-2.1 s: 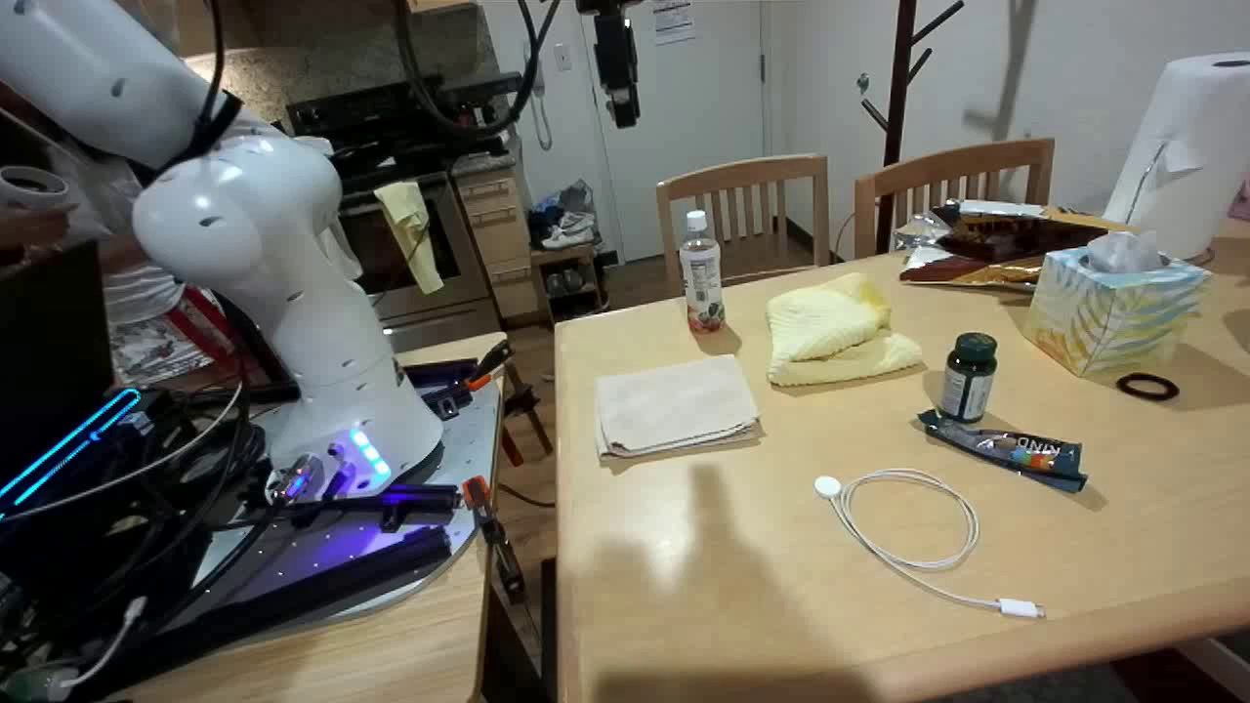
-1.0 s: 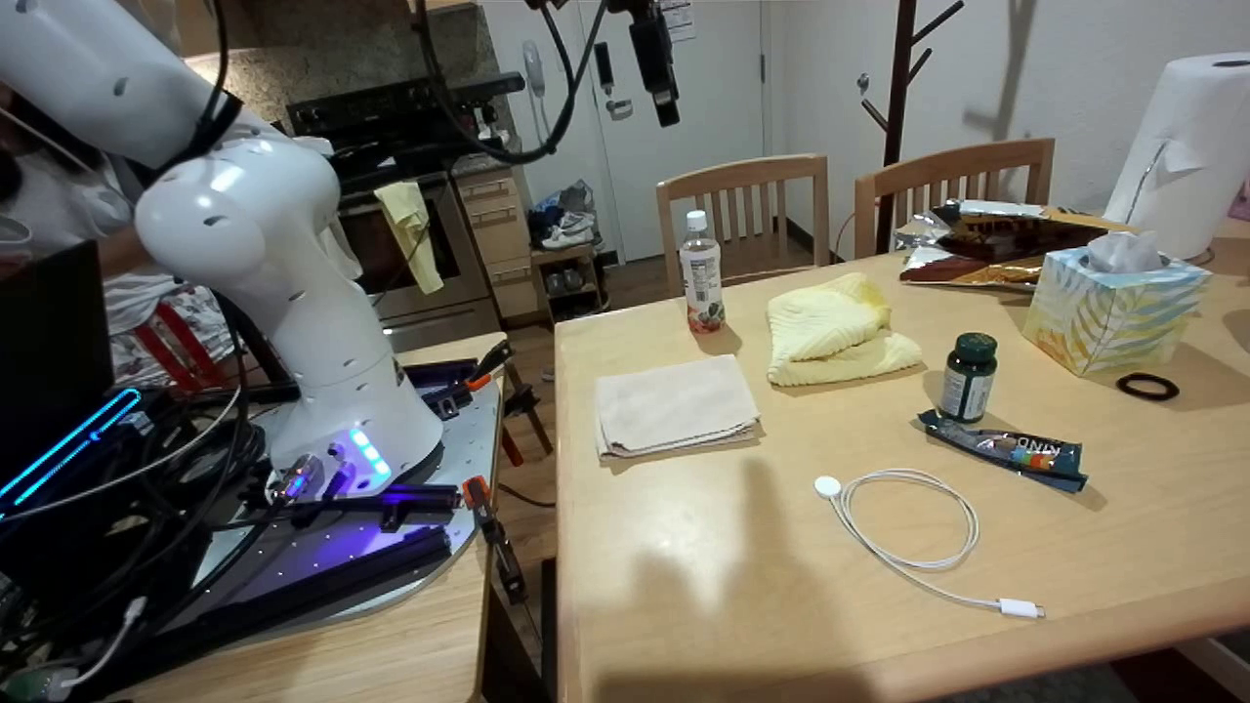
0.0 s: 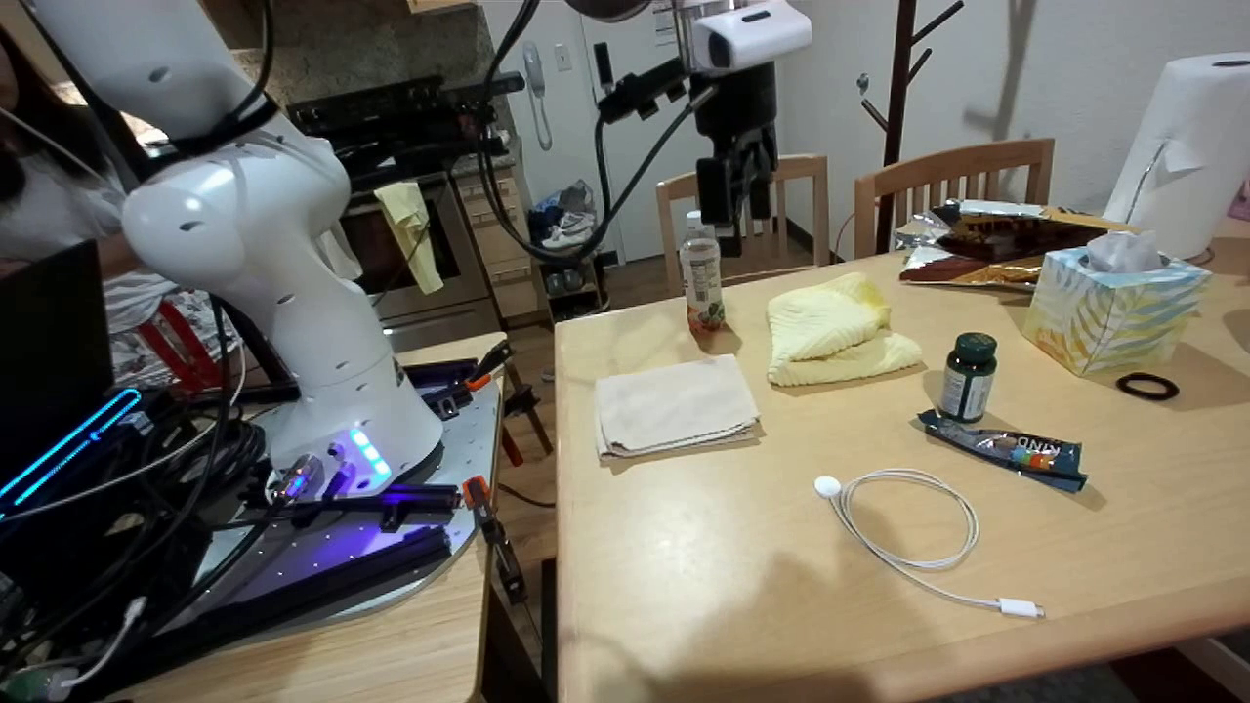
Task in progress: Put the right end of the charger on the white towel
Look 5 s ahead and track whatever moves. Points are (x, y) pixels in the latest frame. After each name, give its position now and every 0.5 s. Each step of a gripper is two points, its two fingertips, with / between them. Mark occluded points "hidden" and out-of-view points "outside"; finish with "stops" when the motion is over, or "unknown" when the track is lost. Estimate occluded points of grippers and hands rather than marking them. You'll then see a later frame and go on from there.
gripper: (732, 255)/(761, 222) (722, 311)/(764, 277) (742, 311)/(787, 279) (782, 375)/(849, 350) (790, 420)/(865, 393) (786, 458)/(861, 430) (800, 466)/(866, 433) (787, 516)/(859, 487) (801, 514)/(877, 481) (846, 545)/(922, 508) (888, 577)/(943, 521)

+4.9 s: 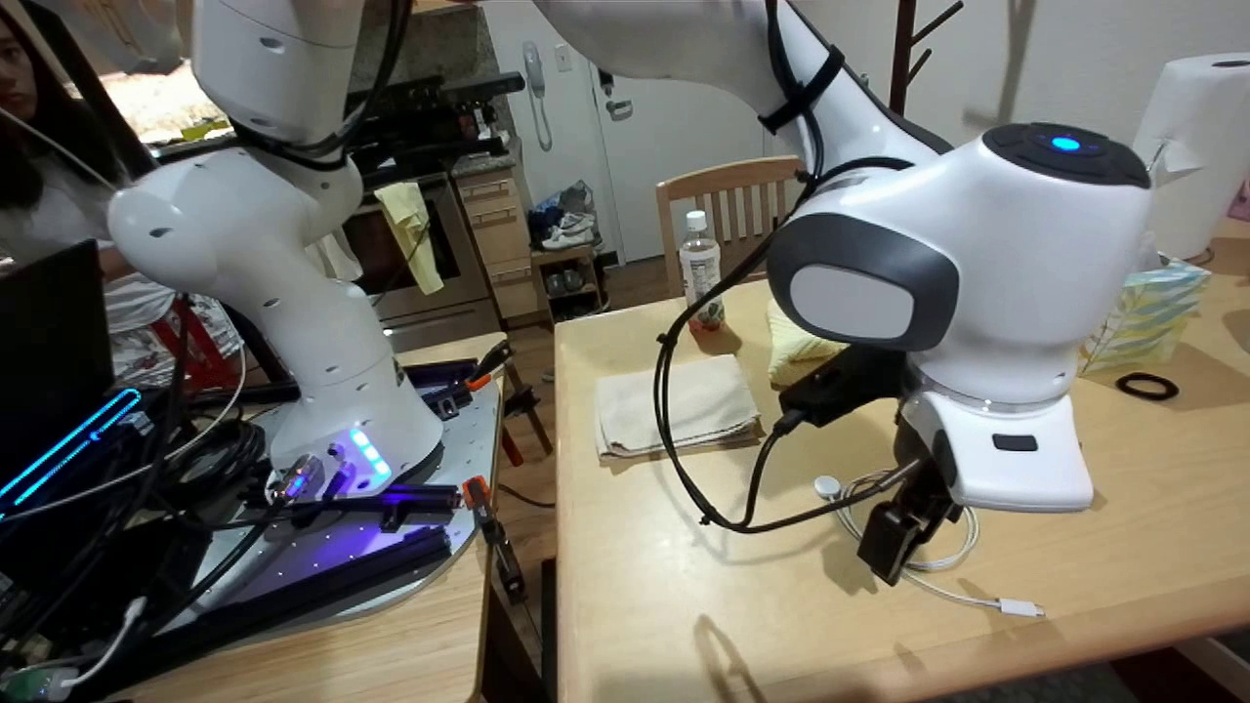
gripper: (883, 573)/(942, 519) (904, 595)/(944, 527) (911, 621)/(947, 551) (959, 637)/(995, 558) (952, 625)/(978, 547) (933, 621)/(948, 540) (946, 651)/(939, 558) (954, 623)/(936, 534) (948, 639)/(930, 549) (964, 661)/(945, 565) (961, 645)/(948, 580)

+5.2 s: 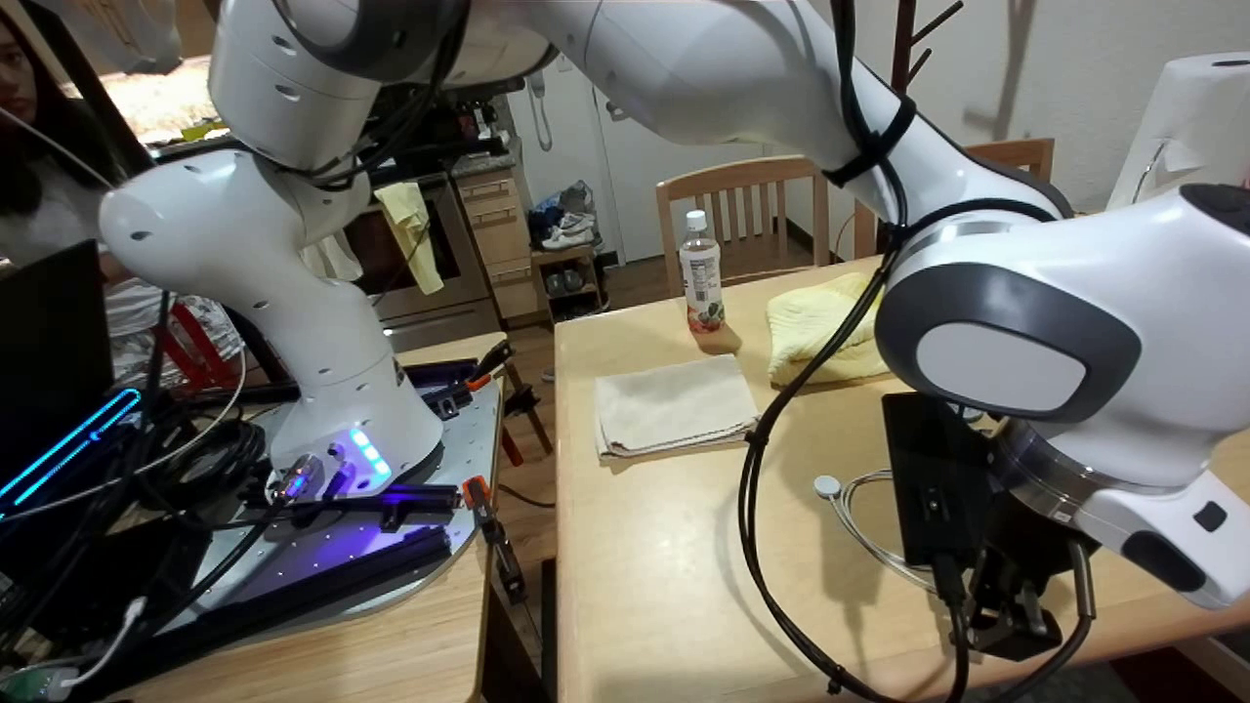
white charging cable: (916, 539) (916, 539) (916, 539) (916, 539) (918, 544) (922, 553) (922, 553) (918, 549) (913, 530) (912, 499) (917, 459)
gripper: (960, 642)/(947, 577) (958, 652)/(939, 558) (958, 662)/(939, 567) (968, 665)/(949, 571) (968, 659)/(957, 608) (966, 637)/(965, 633) (969, 632)/(968, 628) (961, 619)/(960, 615) (918, 558)/(918, 555) (932, 470)/(932, 467) (962, 390)/(962, 387)

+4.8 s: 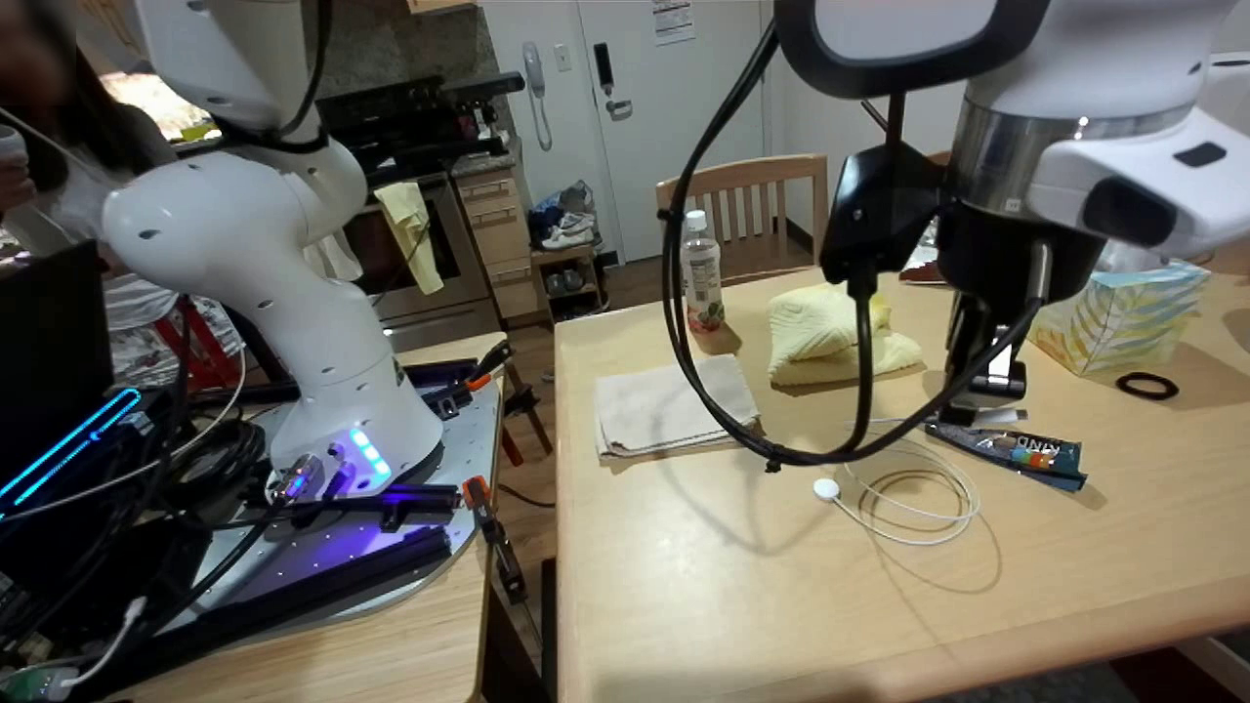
white charging cable: (914, 478) (921, 431) (913, 375) (858, 380) (796, 394) (744, 411) (732, 436) (721, 446) (713, 444) (708, 441) (704, 438)
gripper: (952, 423)/(952, 420) (967, 335)/(967, 332) (954, 207)/(954, 205) (880, 97)/(881, 95) (774, 76)/(774, 75) (725, 193)/(726, 192) (711, 264)/(711, 263) (697, 311)/(696, 310) (670, 336)/(669, 335) (666, 340)/(666, 340) (662, 351)/(661, 351)

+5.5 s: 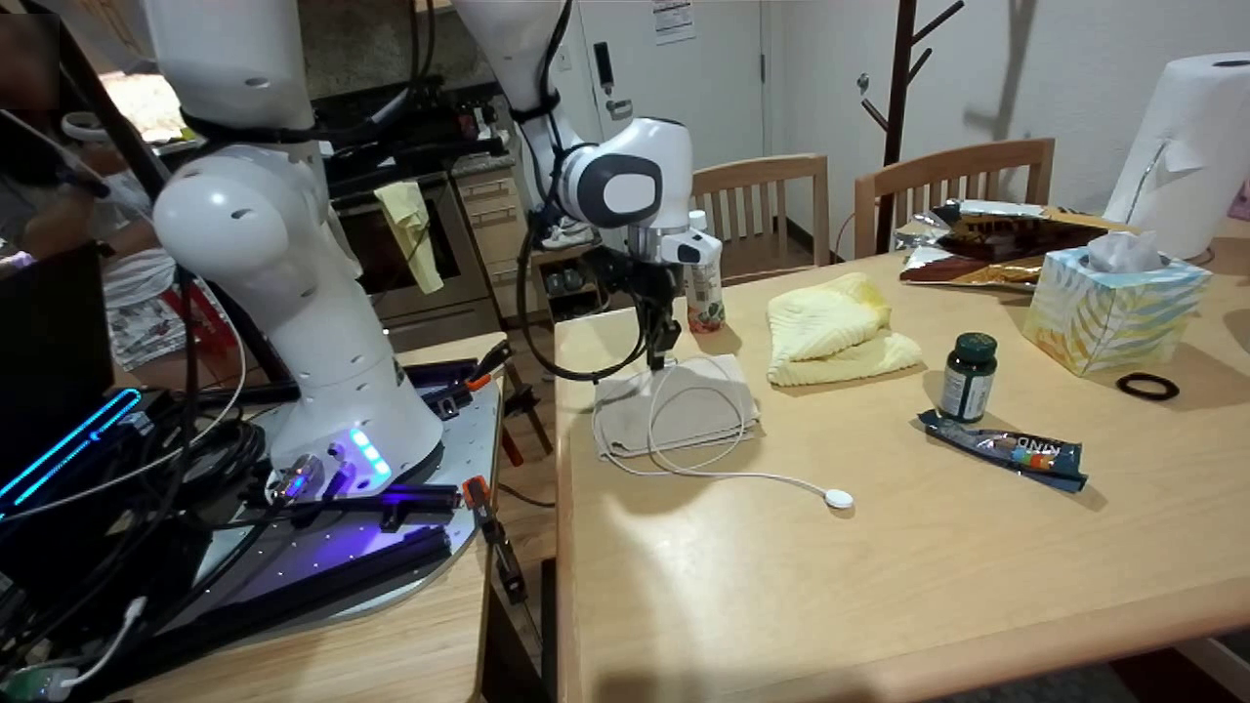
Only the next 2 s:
gripper: (656, 368)/(654, 365) (667, 372)/(655, 356) (678, 367)/(661, 342) (679, 363)/(666, 338) (657, 340)/(652, 315)

